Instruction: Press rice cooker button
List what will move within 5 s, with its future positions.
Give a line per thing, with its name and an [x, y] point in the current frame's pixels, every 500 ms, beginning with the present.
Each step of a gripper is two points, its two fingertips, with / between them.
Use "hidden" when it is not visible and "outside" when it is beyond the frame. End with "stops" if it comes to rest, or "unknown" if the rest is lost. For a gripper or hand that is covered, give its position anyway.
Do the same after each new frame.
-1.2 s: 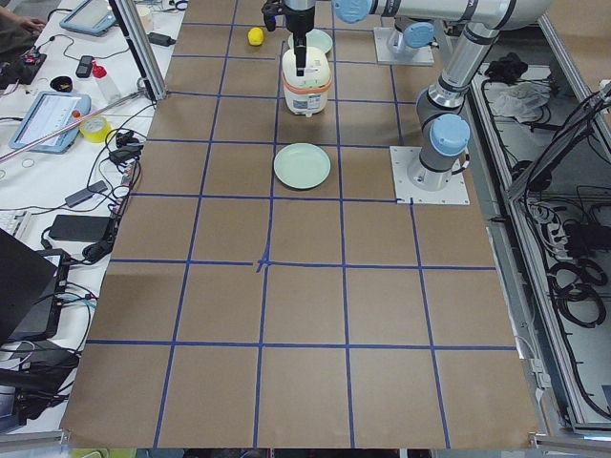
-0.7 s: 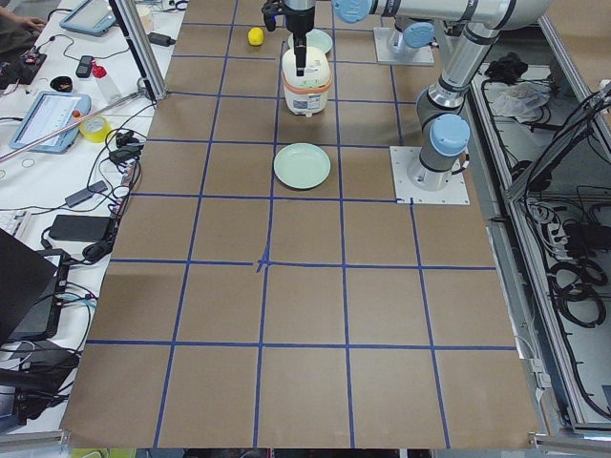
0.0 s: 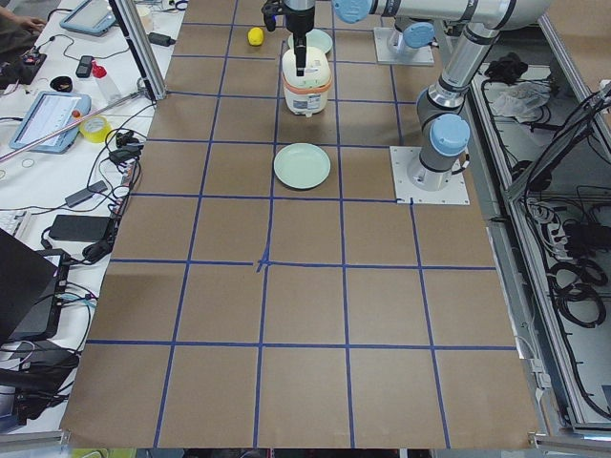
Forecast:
white rice cooker lid: [306, 66] [306, 66] [306, 66] [306, 66] [306, 66] [306, 66] [306, 66] [307, 64] [307, 59] [308, 54] [309, 52]
left black gripper: [298, 37]/[298, 36] [298, 37]/[298, 36] [298, 40]/[298, 39] [298, 45]/[298, 44] [298, 52]/[298, 51] [298, 55]/[298, 54] [298, 58]/[298, 57] [298, 58]/[298, 57] [298, 55]/[298, 54] [298, 52]/[298, 51] [298, 48]/[298, 47]

